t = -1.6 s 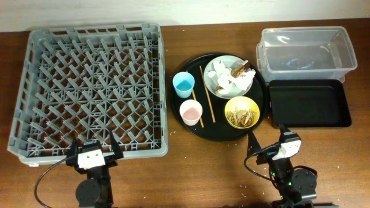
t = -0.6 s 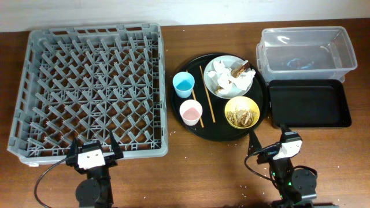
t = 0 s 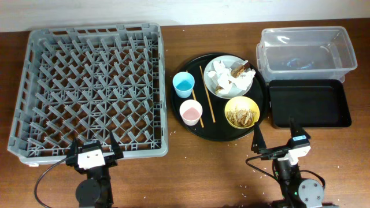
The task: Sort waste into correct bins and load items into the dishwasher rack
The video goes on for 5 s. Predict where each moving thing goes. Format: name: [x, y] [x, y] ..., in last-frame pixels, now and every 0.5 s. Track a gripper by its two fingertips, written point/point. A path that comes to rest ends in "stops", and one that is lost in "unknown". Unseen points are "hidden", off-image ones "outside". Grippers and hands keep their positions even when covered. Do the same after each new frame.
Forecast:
crumpled white napkin: [221, 73] [221, 73] [221, 73] [227, 67] [244, 53] [264, 46] [293, 61] stops
crumpled white napkin: [234, 80] [234, 80] [234, 80] [234, 80] [234, 80] [234, 80] [234, 80] [234, 81] [250, 74] [303, 60] [305, 72]
brown and gold wrapper: [235, 73] hidden hidden hidden hidden [234, 72] [233, 73] [229, 76] [246, 72] [297, 52] [295, 60]
robot's right gripper: [257, 123]/[289, 116] [251, 83]/[284, 72] [224, 71]/[244, 69] [221, 73]/[240, 64] [225, 76]/[225, 76] [291, 32]/[291, 32] [244, 43]/[270, 47] [220, 70]/[242, 71] [232, 63]/[232, 63] [296, 36]/[317, 44] [217, 95]/[232, 92]

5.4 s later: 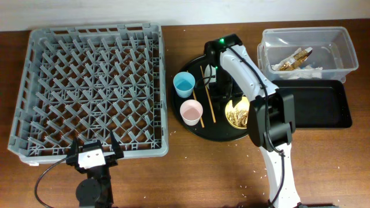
yellow bowl: [242, 113] [242, 105] [284, 89] [288, 92] [276, 89] [264, 86] [241, 109] [233, 110] stops
food scraps: [241, 117] [242, 107] [286, 97] [298, 107] [299, 110] [301, 113] stops
robot's left gripper: [76, 138]/[109, 130] [76, 138]/[109, 130] [76, 138]/[109, 130] [76, 138]/[109, 130] [76, 138]/[109, 130] [76, 138]/[109, 130] [76, 138]/[109, 130] [78, 137]/[111, 130] [124, 83]/[155, 92] [195, 104]/[210, 107] [178, 100]/[191, 101]
robot's right gripper: [219, 109]/[232, 107] [227, 109]/[228, 109] [267, 90]/[267, 90] [296, 93]/[296, 93] [308, 92]/[308, 92] [263, 84]/[263, 84] [225, 110]/[226, 110] [215, 121]/[240, 117] [244, 94]/[273, 96] stops

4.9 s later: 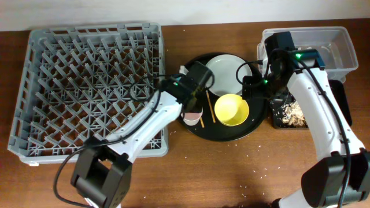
pink cup: [191, 112] [190, 111] [190, 84] [186, 72] [185, 71] [184, 71] [181, 70] [178, 70] [178, 70] [190, 63] [188, 73]
robot's left gripper: [182, 102]/[195, 103] [180, 107]/[182, 107] [181, 84]/[181, 84] [178, 71]/[178, 71] [178, 71]/[178, 71] [178, 71]/[178, 71] [178, 71]/[178, 71] [176, 71]/[177, 70] [179, 71]/[179, 71] [180, 72]/[181, 72] [145, 65]/[149, 62]
robot's right gripper: [244, 96]/[273, 98] [245, 97]/[273, 99] [212, 82]/[229, 83] [196, 78]/[195, 70] [196, 78]/[195, 72] [195, 79]/[194, 70] [194, 79]/[197, 71] [194, 78]/[195, 72] [186, 81]/[188, 73] [187, 75]/[188, 69] [212, 66]/[217, 66]

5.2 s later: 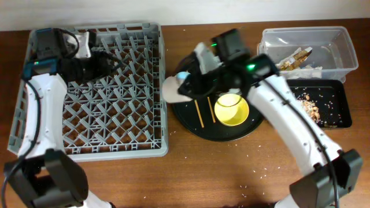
pink cup: [176, 90] [145, 126] hidden [145, 125] stops
blue cup: [184, 84] [184, 84] [184, 84] [184, 84] [184, 84] [186, 82] [191, 69] [189, 49] [169, 48] [161, 58] [154, 81]
robot's left gripper: [114, 67]/[122, 63] [83, 71]/[95, 67] [83, 72]/[96, 67] [141, 52]/[155, 53] [137, 48]/[152, 46] [137, 51]/[153, 49] [141, 52]/[157, 50] [172, 53]/[171, 50] [172, 53]/[171, 50] [121, 66]/[138, 64] [134, 85]/[150, 87]
robot's right gripper: [182, 91]/[193, 89] [148, 134]/[156, 122] [130, 138]/[146, 113] [215, 55]/[242, 57] [191, 73]/[201, 75] [192, 80]/[198, 80] [198, 81]/[198, 81] [189, 52]/[189, 52] [180, 48]/[182, 48] [214, 60]/[230, 62] [216, 69]/[233, 71]

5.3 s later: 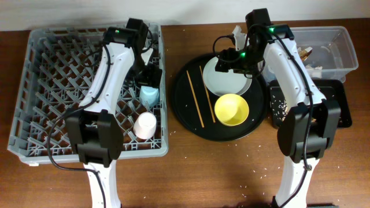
yellow bowl: [232, 110] [233, 110] [235, 110] [135, 24] [128, 34] [138, 42] [149, 52] [151, 59] stops
grey plate: [228, 76] [228, 76] [228, 76] [228, 76] [228, 76] [228, 76] [228, 76] [228, 76] [228, 76] [228, 76] [222, 68]
robot's left gripper: [131, 84]/[157, 88] [205, 92]/[225, 99] [221, 104]/[221, 104] [116, 23]/[116, 23] [127, 37]/[127, 37] [134, 38]/[134, 38] [151, 36]/[161, 47] [195, 52]/[210, 52] [213, 54]/[221, 57] [200, 80]/[211, 78] [214, 94]/[215, 93]
robot's right gripper: [216, 69]/[233, 71] [277, 62]/[297, 73] [277, 62]/[299, 74] [276, 62]/[299, 74] [276, 61]/[300, 74] [276, 60]/[301, 74] [276, 61]/[301, 74] [276, 61]/[301, 74] [276, 62]/[301, 75] stops

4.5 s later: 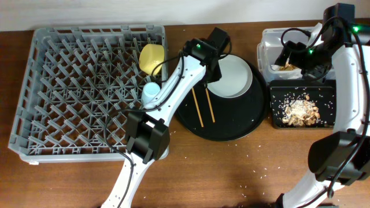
grey plate: [228, 76] [222, 68] [216, 61] hidden hidden hidden [121, 47] stops
wooden chopstick: [195, 99] [195, 99] [194, 98] [194, 98] [194, 98] [194, 98] [195, 98] [201, 97] [206, 85] [172, 98] [172, 98]
wooden chopstick: [208, 94] [202, 95] [197, 95] [197, 95] [197, 95] [197, 95] [198, 95] [202, 94] [210, 77] [183, 65] [183, 65]
robot's left gripper: [200, 80]/[211, 78] [214, 94]/[215, 93] [202, 65]/[202, 65] [87, 33]/[87, 33] [114, 34]/[125, 35] [201, 91]/[219, 91] [197, 101]/[207, 100] [205, 106]/[207, 106] [202, 77]/[204, 77] [164, 52]/[164, 52] [175, 43]/[198, 45]

